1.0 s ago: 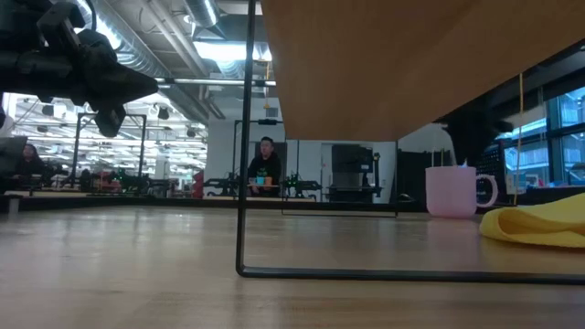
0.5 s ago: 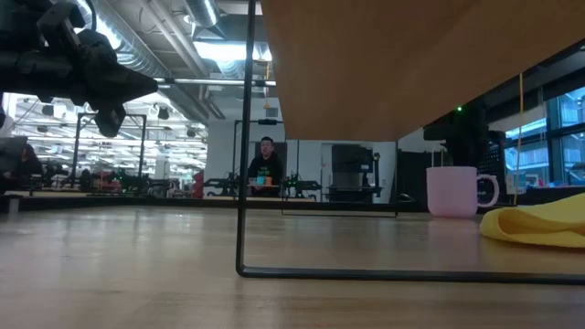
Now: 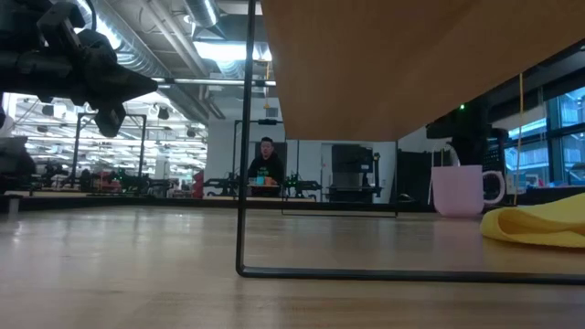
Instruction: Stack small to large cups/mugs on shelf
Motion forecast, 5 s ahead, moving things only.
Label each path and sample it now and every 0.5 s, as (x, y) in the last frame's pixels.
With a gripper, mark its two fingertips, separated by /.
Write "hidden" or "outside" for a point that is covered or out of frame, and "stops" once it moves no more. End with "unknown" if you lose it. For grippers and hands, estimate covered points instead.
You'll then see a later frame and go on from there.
pink mug: (463, 191) (510, 154) hidden hidden hidden hidden hidden hidden hidden hidden hidden
robot's right gripper: (459, 178)/(460, 178) (501, 148)/(502, 148) (545, 85)/(545, 86) (535, 13)/(534, 14) outside outside outside outside outside outside outside

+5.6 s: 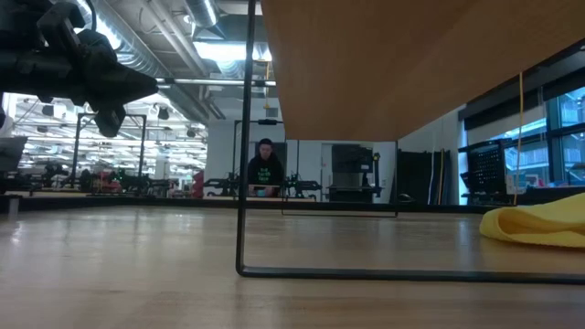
robot's right gripper: outside outside outside outside outside (467, 76)/(463, 83) (465, 82)/(462, 84) stops

